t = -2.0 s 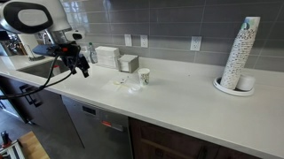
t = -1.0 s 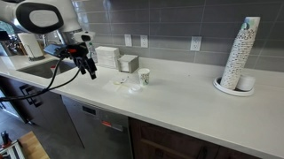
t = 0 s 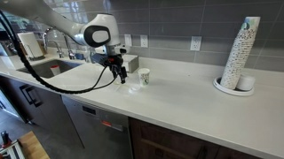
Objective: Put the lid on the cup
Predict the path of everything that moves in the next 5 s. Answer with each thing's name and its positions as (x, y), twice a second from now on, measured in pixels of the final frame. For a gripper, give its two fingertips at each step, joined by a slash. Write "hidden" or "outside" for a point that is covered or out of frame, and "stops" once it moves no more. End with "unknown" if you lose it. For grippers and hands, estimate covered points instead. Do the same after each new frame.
gripper: (124, 83)/(116, 79) (129, 86)/(122, 81) (129, 85)/(122, 81) (134, 86)/(126, 82) (137, 90)/(128, 86) (139, 91)/(131, 87) stops

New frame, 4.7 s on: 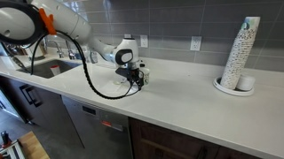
white plastic cup lid: (135, 88) (135, 88) (133, 86) (130, 82) (128, 76) (131, 68) (138, 65) (142, 67) (143, 68) stops
gripper: (140, 90)/(132, 87) (140, 90)/(133, 87) (140, 90)/(132, 87) (137, 87)/(130, 84) (131, 78)/(124, 75) (136, 69)/(129, 67) (144, 67)/(136, 64) (148, 68)/(140, 66) (148, 70)/(141, 68) stops

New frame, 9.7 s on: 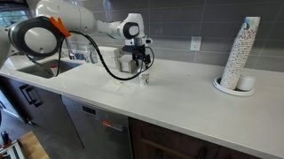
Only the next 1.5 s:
gripper: (147, 68)/(138, 66) (140, 61)/(130, 59) (133, 53)/(122, 52) (125, 56)/(113, 55)

